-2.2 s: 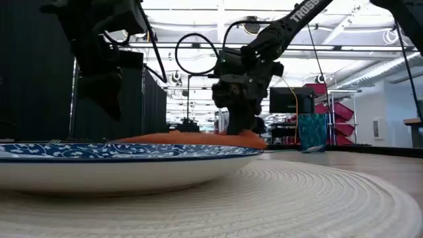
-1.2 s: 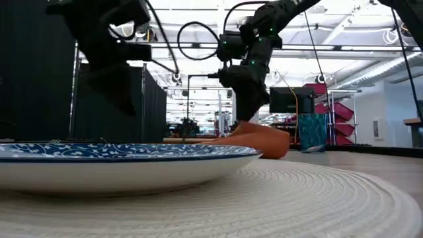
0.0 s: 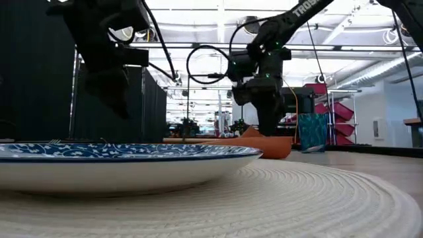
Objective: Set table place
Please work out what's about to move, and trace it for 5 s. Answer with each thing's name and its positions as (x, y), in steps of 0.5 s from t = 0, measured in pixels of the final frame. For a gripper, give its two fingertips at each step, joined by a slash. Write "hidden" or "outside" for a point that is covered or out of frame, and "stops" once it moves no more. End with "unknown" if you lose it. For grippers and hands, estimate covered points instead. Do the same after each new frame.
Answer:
orange cloth napkin: (246, 145) (249, 142) (236, 137) (203, 134) (196, 141) (192, 145) stops
left gripper: (128, 120)/(124, 117) (125, 121)/(121, 118) (123, 122)/(120, 119) (125, 122)/(121, 119) (132, 122)/(127, 119) (144, 120)/(137, 117) (132, 137)/(126, 133) (120, 143)/(116, 140) (116, 143)/(112, 140) stops
right gripper: (266, 141)/(269, 138) (267, 129)/(269, 127) (261, 117)/(264, 116) (251, 110)/(254, 109) (256, 124)/(259, 121) (254, 119)/(252, 116) (244, 110)/(241, 107) stops

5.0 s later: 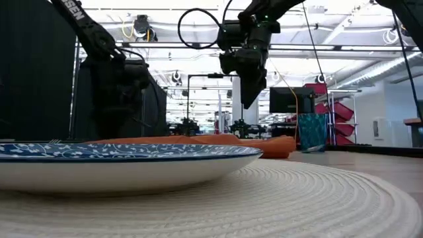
orange cloth napkin: (192, 145) (178, 144) (172, 145) (169, 147) stops
left gripper: (115, 141)/(112, 140) (126, 136)/(124, 134) (113, 136)/(111, 135) (111, 138)/(109, 136) (125, 111)/(122, 108) (166, 86)/(161, 84) (207, 101)/(206, 96) (231, 127)/(235, 120) (245, 137)/(250, 131) (244, 145)/(249, 140) (241, 152)/(246, 147)
right gripper: (246, 110)/(243, 106) (249, 110)/(247, 107) (249, 110)/(247, 107) (251, 110)/(249, 107) (268, 120)/(265, 116) (270, 118)/(264, 111) (265, 112)/(258, 103) (264, 109)/(258, 100) (266, 107)/(260, 97) (264, 105)/(259, 94) (263, 103)/(258, 92)

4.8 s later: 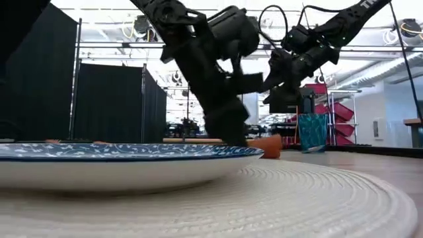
orange cloth napkin: (167, 147) (168, 147) (168, 147) (169, 147) (170, 146) (175, 141) (172, 136) (136, 134) (108, 134) (100, 137) (99, 138)
blue and white patterned plate: (111, 165) (112, 165) (112, 165) (114, 165) (116, 164) (118, 164) stops
left gripper: (241, 153)/(246, 148) (243, 150)/(247, 145) (245, 146)/(248, 143) (242, 149)/(245, 146) (231, 151)/(235, 148) (202, 132)/(205, 131) (170, 116)/(173, 115) (125, 110)/(130, 108) (91, 113)/(98, 111) (71, 125)/(88, 123) (82, 114)/(100, 110)
right gripper: (263, 103)/(258, 93) (263, 103)/(258, 92) (263, 103)/(258, 92) (263, 103)/(258, 92) (263, 103)/(259, 92) (264, 104)/(260, 93) (264, 104)/(260, 92) (260, 101)/(257, 88) (256, 98)/(254, 84) (254, 96)/(251, 81) (242, 96)/(240, 82)

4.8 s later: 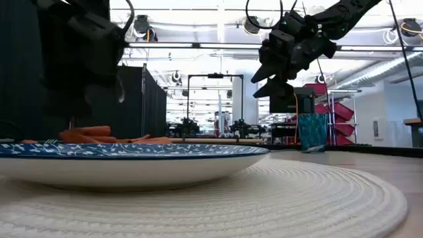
orange cloth napkin: (99, 138) (99, 138) (99, 138) (99, 138) (93, 138) (75, 134) (75, 135) (74, 136) (91, 136) (118, 135) (118, 135)
left gripper: (57, 128)/(86, 126) (119, 93)/(122, 86) (110, 110)/(114, 106) (109, 131)/(112, 126) (91, 133)/(94, 131) (61, 117)/(65, 116) (77, 110)/(80, 107) (92, 102)/(95, 98) (99, 98)/(101, 93) (107, 98)/(109, 93) (126, 116)/(129, 112)
right gripper: (254, 96)/(251, 81) (225, 95)/(223, 82) (174, 104)/(167, 104) (168, 110)/(161, 110) (171, 113)/(165, 112) (170, 116)/(164, 115) (159, 128)/(153, 126) (148, 140)/(141, 137) (160, 145)/(154, 143) (186, 140)/(182, 138) (199, 119)/(196, 117)

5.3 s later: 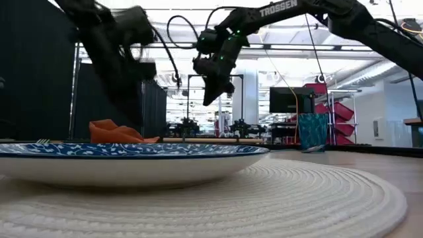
orange cloth napkin: (118, 135) (114, 136) (108, 138) stops
left gripper: (137, 127)/(141, 123) (120, 139)/(124, 135) (101, 124)/(104, 121) (93, 111)/(96, 107) (79, 118)/(82, 115) (81, 133)/(84, 131) (79, 138)/(83, 136) (74, 142)/(77, 140) (63, 138)/(67, 135) (82, 123)/(86, 121) (81, 139)/(85, 137)
right gripper: (207, 106)/(204, 104) (208, 104)/(205, 102) (206, 102)/(202, 100) (191, 106)/(187, 104) (169, 123)/(164, 121) (161, 135)/(155, 131) (162, 141)/(154, 138) (164, 147)/(155, 144) (168, 147)/(160, 145) stops

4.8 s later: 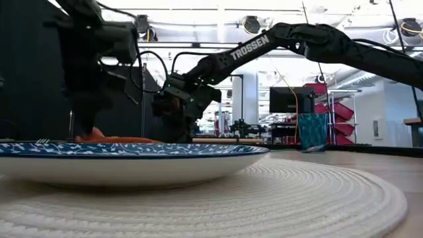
orange cloth napkin: (106, 139) (106, 139) (106, 139) (107, 140) (109, 141) (105, 141) (95, 140) stops
left gripper: (86, 136)/(89, 134) (74, 145)/(78, 143) (75, 137)/(79, 134) (87, 139)/(90, 137) (91, 143)/(94, 141) (80, 147)/(84, 144) (71, 137)/(75, 134) (100, 111)/(103, 108) (106, 112)/(110, 108) (106, 105)/(109, 101) (105, 98)/(109, 94)
right gripper: (168, 147)/(160, 145) (168, 147)/(160, 145) (169, 147)/(161, 145) (169, 147)/(161, 145) (169, 147)/(161, 145) (168, 145)/(161, 143) (166, 141)/(160, 138) (167, 136)/(161, 132) (166, 131)/(157, 121) (172, 134)/(164, 126) (178, 136)/(171, 131)

